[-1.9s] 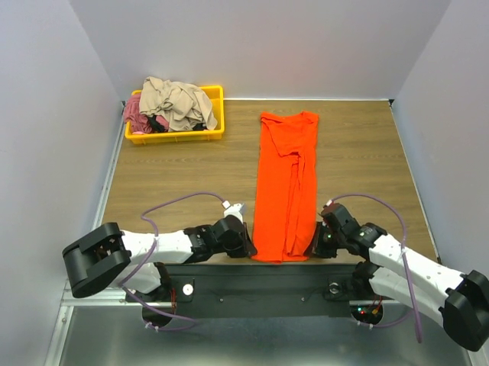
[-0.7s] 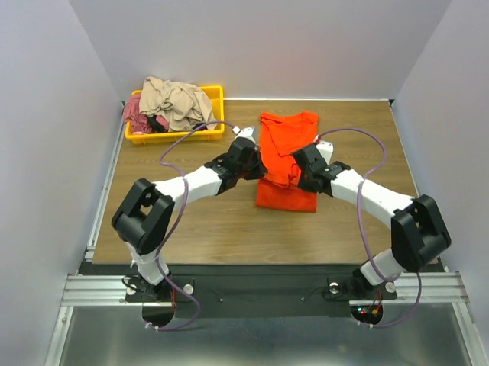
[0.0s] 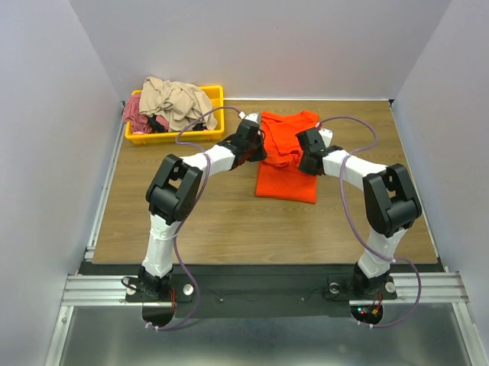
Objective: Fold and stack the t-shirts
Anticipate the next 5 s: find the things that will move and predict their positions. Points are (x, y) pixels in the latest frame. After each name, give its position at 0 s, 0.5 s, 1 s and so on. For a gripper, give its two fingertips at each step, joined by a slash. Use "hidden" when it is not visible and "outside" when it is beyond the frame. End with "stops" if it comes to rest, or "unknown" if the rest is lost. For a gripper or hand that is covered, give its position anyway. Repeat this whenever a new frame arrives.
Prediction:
orange t-shirt: (287, 157) (287, 156) (287, 156) (287, 153) (287, 150) stops
robot's left gripper: (267, 154)/(267, 154) (251, 150)/(272, 146) (227, 189)/(247, 184) (221, 195)/(241, 189) (218, 198)/(239, 192) (218, 199)/(239, 192) (238, 187)/(258, 182) (261, 171)/(276, 168) (273, 158)/(287, 157) (274, 138)/(289, 136) (255, 141)/(277, 139)
robot's right gripper: (307, 169)/(308, 169) (294, 158)/(316, 164) (282, 174)/(304, 177) (276, 168)/(298, 169) (277, 151)/(299, 151) (279, 137)/(301, 137) (299, 166)/(323, 170) (306, 182)/(329, 188) (309, 177)/(333, 185) stops

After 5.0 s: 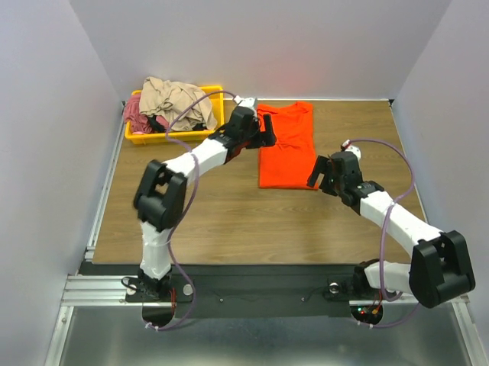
orange t-shirt: (287, 146) (287, 146) (287, 146) (286, 151) (283, 171) (277, 184) (276, 171) (275, 161) (271, 157) stops
robot's left gripper: (255, 141)/(277, 139) (248, 184)/(267, 181) (259, 183)/(268, 181) (267, 183)/(267, 183) (264, 201)/(264, 201) (261, 232)/(261, 232) (260, 190)/(260, 190) (252, 151)/(252, 151) (247, 137)/(247, 137) (236, 133)/(251, 129) (240, 132)/(261, 127)
robot's right gripper: (309, 179)/(332, 186) (307, 185)/(329, 194) (311, 185)/(328, 192) (315, 185)/(320, 187) (314, 203)/(314, 203) (315, 222)/(315, 222) (316, 184)/(316, 184) (311, 148)/(311, 148) (301, 129)/(301, 129) (285, 132)/(306, 136) (278, 136)/(298, 141)

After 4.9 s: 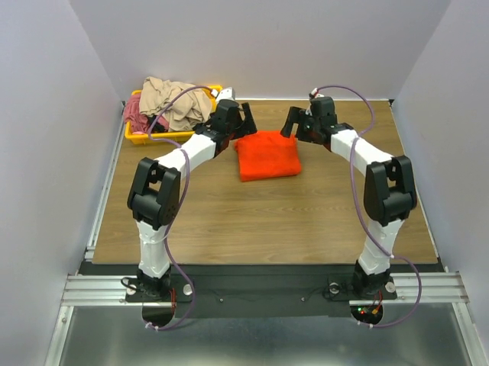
orange t-shirt: (268, 156) (268, 155) (270, 172) (272, 189) (274, 202) (272, 202) (264, 201) (275, 200) (290, 198) (321, 201) (355, 204)
robot's left gripper: (235, 130)/(257, 125) (246, 162)/(265, 156) (242, 187)/(260, 181) (232, 208)/(253, 203) (203, 203)/(225, 193) (197, 210)/(219, 200) (196, 209)/(218, 199) (214, 210)/(235, 203) (213, 206)/(234, 199) (209, 207)/(231, 200) (203, 204)/(225, 196)
robot's right gripper: (280, 133)/(300, 137) (272, 160)/(288, 166) (276, 186)/(291, 192) (290, 207)/(306, 213) (294, 201)/(315, 207) (293, 200)/(302, 202) (285, 198)/(288, 199) (279, 200)/(281, 201) (306, 201)/(309, 202) (343, 198)/(346, 198) (378, 209)/(381, 208)

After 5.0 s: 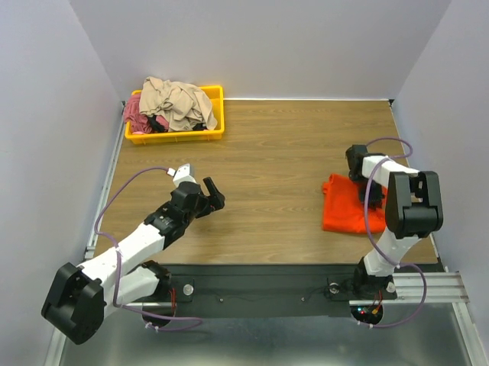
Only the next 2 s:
orange t-shirt: (355, 204) (376, 201) (389, 200) stops
robot's left gripper: (203, 204)/(225, 196) (200, 204)/(222, 196) (198, 203)/(220, 194) (195, 199)/(217, 189) (187, 199)/(209, 186)
robot's right gripper: (378, 209)/(381, 208) (405, 201)/(409, 201) (404, 189)/(427, 191) (348, 157)/(372, 167) (316, 188)/(337, 193)

